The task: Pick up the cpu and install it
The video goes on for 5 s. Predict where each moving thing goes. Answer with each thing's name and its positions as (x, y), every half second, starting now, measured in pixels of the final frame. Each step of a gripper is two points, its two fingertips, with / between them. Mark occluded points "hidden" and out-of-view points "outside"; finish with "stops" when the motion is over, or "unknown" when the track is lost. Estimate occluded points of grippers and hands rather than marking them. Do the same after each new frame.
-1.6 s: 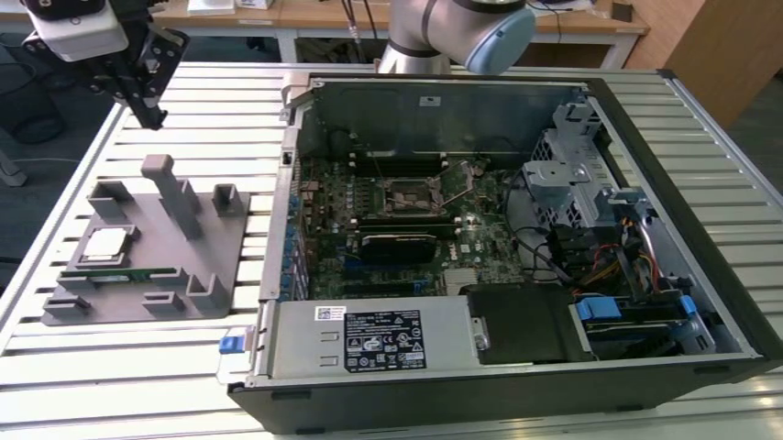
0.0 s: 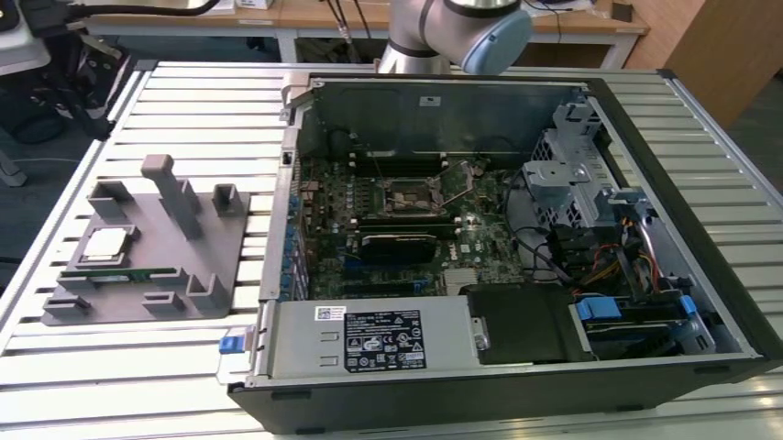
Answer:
gripper: (112, 149)/(112, 149) (97, 154)/(96, 154) (75, 156)/(74, 156) (58, 161)/(58, 161) stops

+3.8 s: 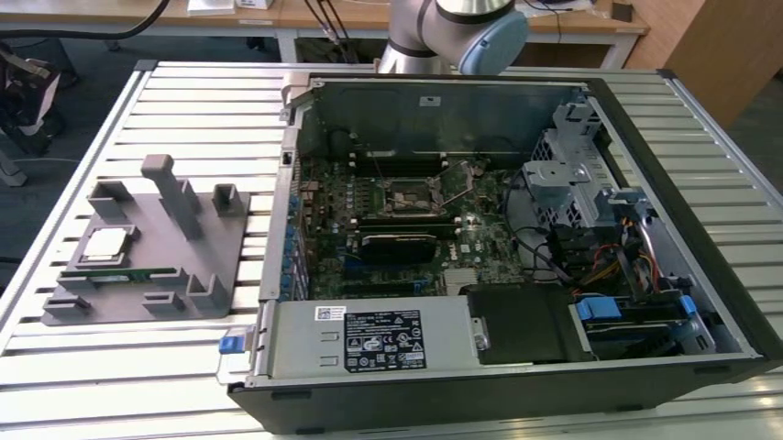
gripper: (55, 164)/(54, 164) (55, 164)/(54, 164) (55, 165)/(55, 165) (56, 166)/(56, 166) (57, 166)/(56, 166) (68, 167)/(44, 166) (77, 167)/(36, 166) (87, 169)/(29, 167) (90, 173)/(33, 172) (94, 178)/(37, 177) (96, 181)/(40, 180)

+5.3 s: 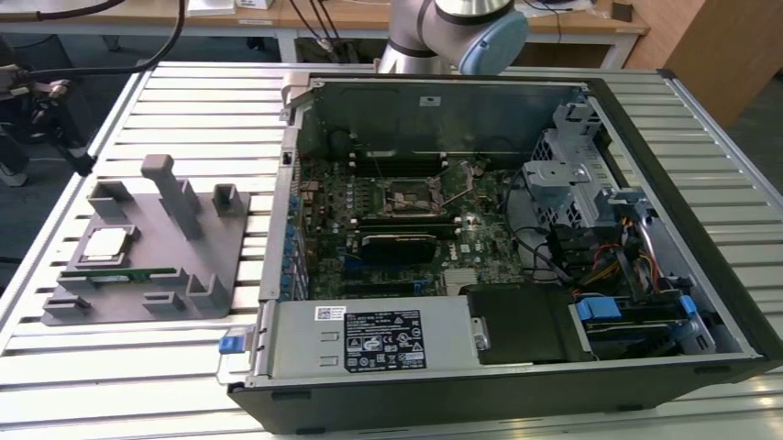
gripper: (97, 182)/(41, 181) (98, 184)/(43, 183) (99, 186)/(44, 184) (100, 187)/(45, 186) (102, 189)/(47, 188) (104, 191)/(49, 190) (106, 195)/(52, 194) (107, 199)/(54, 199) (110, 203)/(56, 203) (112, 208)/(60, 208) (114, 213)/(62, 212)

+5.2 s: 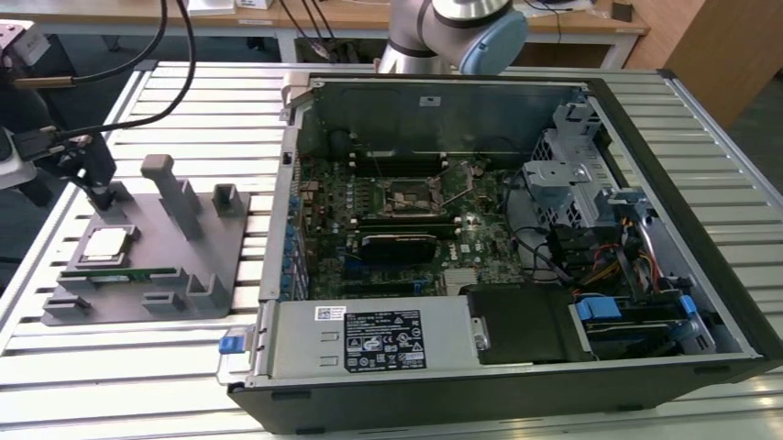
gripper: (115, 214)/(64, 214) (117, 217)/(66, 216) (121, 216)/(61, 216) (124, 217)/(58, 216) (126, 221)/(62, 220) (130, 225)/(66, 224) (132, 229)/(69, 229) (134, 233)/(71, 232) (133, 237)/(78, 237) (133, 241)/(78, 240) (132, 243)/(77, 244)

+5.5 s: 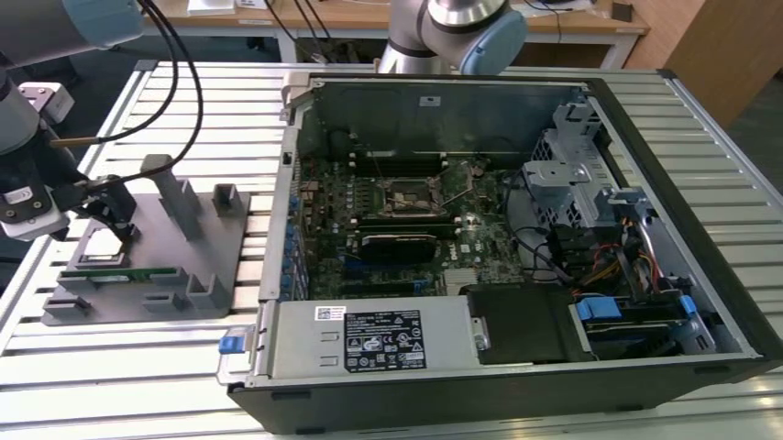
gripper: (133, 244)/(78, 245) (133, 244)/(78, 245) (133, 244)/(78, 246) (134, 245)/(79, 247) (135, 246)/(80, 249) (136, 247)/(82, 250) (138, 249)/(85, 251) (137, 249)/(89, 251) stops

